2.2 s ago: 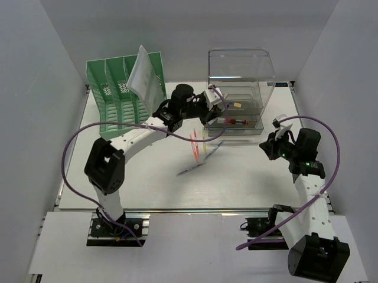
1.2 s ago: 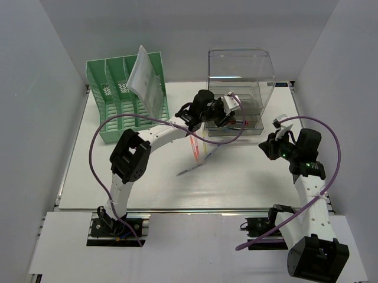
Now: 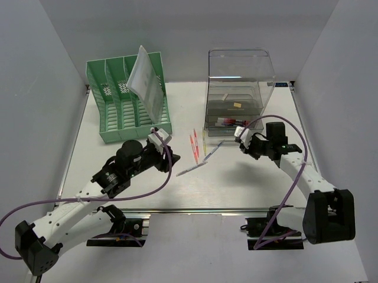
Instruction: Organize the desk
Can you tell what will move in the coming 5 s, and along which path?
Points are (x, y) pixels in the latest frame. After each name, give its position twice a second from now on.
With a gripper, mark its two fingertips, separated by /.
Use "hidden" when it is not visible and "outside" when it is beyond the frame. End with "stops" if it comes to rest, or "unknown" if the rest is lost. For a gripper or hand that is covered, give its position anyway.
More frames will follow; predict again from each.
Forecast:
clear marker drawer: (234, 122) (234, 122) (234, 112) (234, 107) stops
blue-capped marker: (227, 124) (227, 124) (227, 112) (228, 107) stops
robot's left gripper: (171, 148)/(180, 156) (168, 148)/(177, 155) stops
robot's right gripper: (241, 149)/(241, 148) (239, 138)/(240, 135) (235, 131)/(240, 121) (233, 127)/(238, 116) (234, 128)/(236, 126) (239, 138)/(241, 137) (238, 135)/(240, 136) (237, 128)/(239, 131) (238, 120)/(239, 124) (237, 118)/(238, 121) (238, 117)/(238, 118)

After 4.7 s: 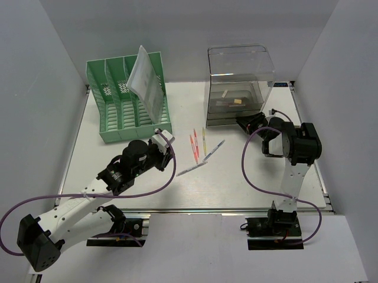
clear pen drawer: (233, 114) (233, 114) (233, 119) (233, 124) stops
robot's left gripper: (172, 151)/(174, 153) (172, 152)/(174, 154) (172, 152)/(175, 154) (174, 152)/(176, 155) (173, 151)/(179, 157) (174, 152)/(184, 163) (171, 149)/(181, 161) stops
robot's right gripper: (237, 117)/(238, 119) (238, 118)/(238, 118) (239, 126)/(239, 126) (238, 130)/(239, 133) (239, 133)/(241, 136) (234, 128)/(237, 124) (219, 150)/(218, 138) (217, 159)/(213, 151) (214, 151)/(211, 145) (216, 154)/(213, 149) (217, 154)/(217, 154)

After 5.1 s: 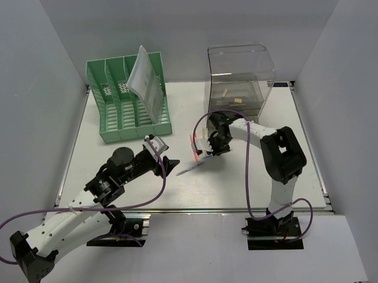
blue pen: (216, 154) (222, 155) hidden hidden (232, 126) stops
robot's left gripper: (169, 147)/(180, 160) (173, 150)/(182, 162) (178, 159)/(187, 170) (180, 163)/(189, 173) (182, 164)/(191, 174) (185, 159)/(194, 168) (188, 162)/(196, 172) (191, 166)/(195, 173) (195, 171)/(195, 171) (210, 155)/(210, 155) (233, 124)/(233, 124)
robot's right gripper: (217, 154)/(217, 154) (225, 149)/(225, 149) (236, 125)/(236, 125) (237, 120)/(237, 120) (236, 121)/(236, 119) (231, 149)/(235, 140) (237, 153)/(240, 148) (241, 150)/(244, 145) (245, 149)/(247, 145) (255, 144)/(255, 144) (263, 139)/(263, 139)

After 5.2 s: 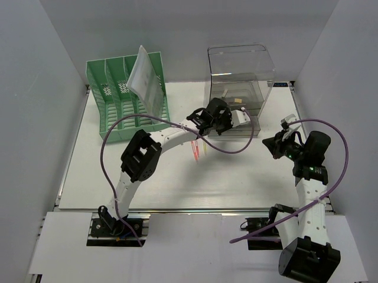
orange highlighter: (194, 149) (194, 149) (194, 149) (194, 149) (194, 149) (194, 149) (194, 149) (194, 149) (191, 151) (184, 157) (178, 162)
robot's left gripper: (230, 124)/(230, 124) (229, 118)/(230, 120) (231, 112)/(233, 119) (178, 127)/(190, 141) (162, 139)/(177, 150) (161, 139)/(176, 150) (161, 139)/(176, 150) (161, 139)/(176, 150) (161, 139)/(176, 150) (163, 140)/(178, 151) (168, 155)/(182, 158)
robot's right gripper: (263, 140)/(263, 140) (263, 140)/(263, 140) (256, 148)/(259, 145) (232, 148)/(234, 146) (205, 148)/(210, 141) (204, 147)/(210, 143) (204, 143)/(208, 140) (201, 145)/(206, 142) (203, 145)/(203, 144) (210, 144)/(210, 144) (233, 130)/(233, 130)

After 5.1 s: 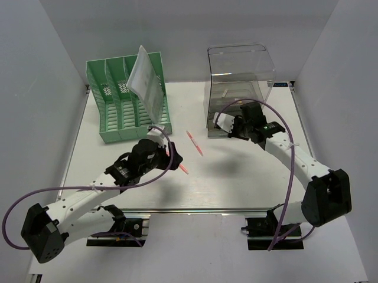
orange highlighter: (177, 163) (172, 167) (168, 170) (166, 172) (164, 173) (165, 172) (165, 173) (163, 175) (175, 163) (202, 136) (223, 120)
robot's left gripper: (168, 155)/(182, 158) (160, 168)/(175, 163) (160, 170)/(175, 164) (159, 175)/(174, 168) (162, 173)/(173, 167) (158, 176)/(167, 171) (158, 174)/(166, 170) (161, 174)/(162, 173) (169, 167)/(170, 167) (208, 130)/(208, 130) (228, 116)/(228, 117)
robot's right gripper: (237, 130)/(237, 130) (240, 122)/(240, 122) (238, 120)/(238, 117) (239, 115)/(239, 115) (232, 144)/(232, 144) (237, 141)/(238, 140) (240, 140)/(241, 138) (242, 139)/(243, 138) (244, 138)/(245, 137) (253, 134)/(254, 133) (258, 130)/(260, 129)

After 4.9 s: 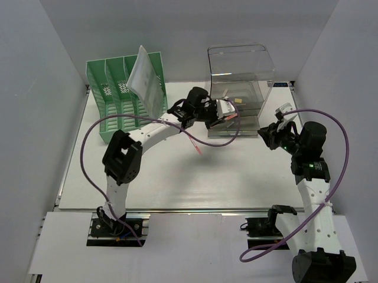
orange highlighter: (223, 120) (226, 118) (228, 128) (229, 128) hidden hidden hidden hidden hidden hidden (229, 128)
pink highlighter: (194, 144) (194, 144) (194, 144) (194, 144) (194, 144) (194, 144) (194, 144) (195, 144) (209, 137) (218, 131) hidden
robot's left gripper: (224, 119)/(225, 120) (230, 112)/(230, 114) (230, 111)/(232, 117) (189, 128)/(193, 131) (160, 136)/(175, 144) (156, 134)/(171, 141) (155, 133)/(171, 141) stops
robot's right gripper: (258, 130)/(260, 129) (259, 130)/(261, 129) (253, 135)/(260, 130) (235, 148)/(239, 143) (198, 144)/(203, 134) (191, 143)/(197, 135) (191, 147)/(197, 140) (194, 145)/(195, 143) (206, 150)/(206, 150) (233, 133)/(233, 133) (238, 119)/(238, 119)

